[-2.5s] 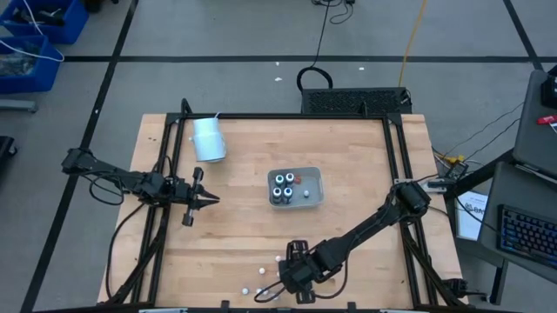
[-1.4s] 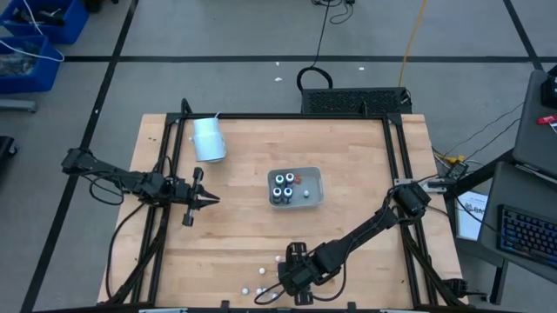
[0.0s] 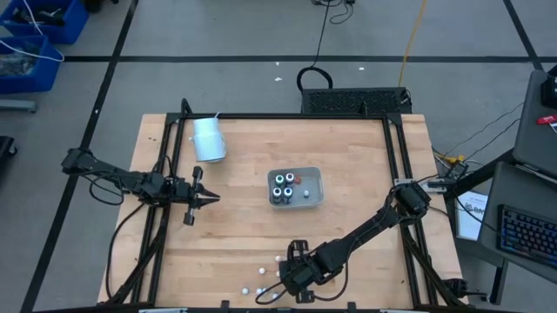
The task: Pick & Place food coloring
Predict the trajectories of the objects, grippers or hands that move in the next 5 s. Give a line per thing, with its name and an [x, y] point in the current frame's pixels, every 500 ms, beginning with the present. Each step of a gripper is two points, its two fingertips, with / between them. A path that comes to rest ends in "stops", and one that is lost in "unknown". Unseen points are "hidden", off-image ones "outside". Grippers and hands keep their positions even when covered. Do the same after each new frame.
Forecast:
small dark food coloring bottle: hidden hidden hidden hidden hidden [341, 196] [323, 193] [315, 187] hidden hidden hidden
robot's right gripper: [292, 276]/[291, 273] [299, 264]/[299, 260] [303, 245]/[303, 241] [314, 226]/[315, 222] [331, 206]/[332, 202] [339, 196]/[340, 192] [320, 195]/[321, 192] [312, 189]/[313, 186] [304, 180]/[306, 177] stops

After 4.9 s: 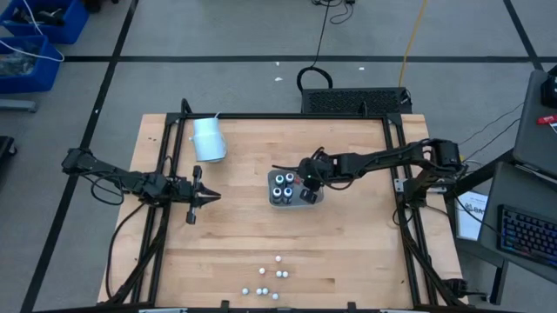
robot's right gripper: [303, 180]/[304, 177] [303, 181]/[304, 178] [305, 183]/[306, 181] [305, 186]/[305, 183] [305, 182]/[306, 179] [306, 182]/[307, 179] [306, 183]/[306, 180] [304, 184]/[304, 181] [302, 186]/[302, 183] [301, 187]/[301, 184] [299, 190]/[298, 187]

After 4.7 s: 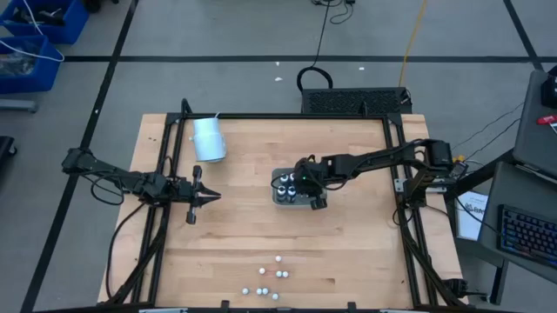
robot's right gripper: [302, 188]/[301, 185] [299, 190]/[298, 187] [305, 190]/[305, 187] [309, 192]/[308, 186] [301, 189]/[301, 183] [298, 195]/[297, 188] [294, 197]/[293, 191] [289, 200]/[288, 192] [296, 188]/[295, 181] [303, 181]/[303, 179] [320, 155]/[320, 155]

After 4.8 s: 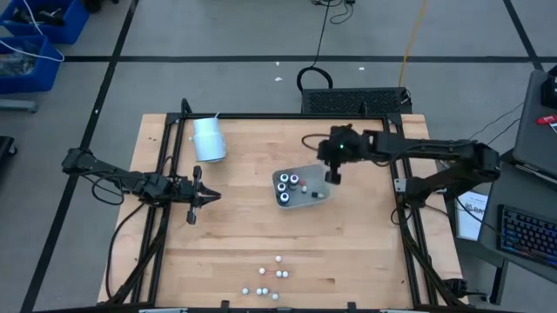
small dark food coloring bottle: [318, 195] [318, 195] [313, 202] stops
robot's left gripper: [222, 196]/[222, 198] [222, 194]/[222, 196] [222, 194]/[222, 196] [222, 194]/[222, 196] [222, 194]/[222, 196] [222, 194]/[222, 196] [222, 194]/[222, 196] [221, 193]/[221, 195] [243, 220]/[243, 220] [249, 259]/[248, 268] [246, 281]/[242, 300]
robot's right gripper: [316, 157]/[316, 157] [318, 161]/[318, 161] [316, 168]/[316, 168] [320, 160]/[320, 160] [340, 169]/[340, 169] [350, 179]/[350, 179] [349, 182]/[349, 182] stops

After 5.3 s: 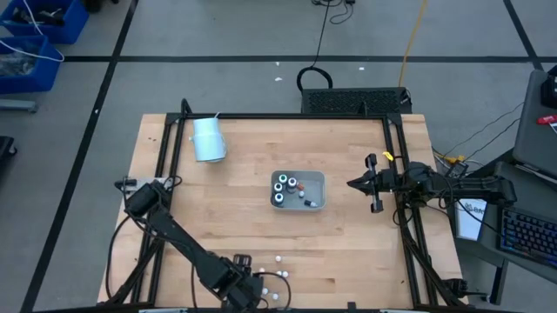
small white-capped food coloring bottle: hidden hidden hidden hidden hidden [238, 229] [241, 219] [256, 207] [265, 199] hidden hidden
robot's left gripper: [248, 283]/[244, 301] [250, 287]/[246, 305] [249, 288]/[245, 304] [247, 291]/[246, 298] [251, 274]/[250, 278] [242, 227]/[241, 232] [244, 217]/[243, 221] [251, 202]/[250, 205] [285, 195]/[286, 199] [309, 192]/[309, 196] [310, 187]/[310, 191]

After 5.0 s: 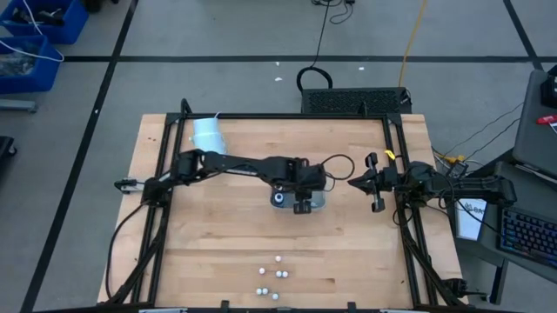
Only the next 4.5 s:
robot's left gripper: [310, 187]/[310, 191] [310, 184]/[310, 188] [309, 186]/[309, 189] [312, 186]/[312, 189] [310, 187]/[310, 190] [312, 187]/[312, 190] [310, 190]/[310, 194] [314, 186]/[314, 198] [295, 177]/[294, 190] [251, 186]/[251, 186]

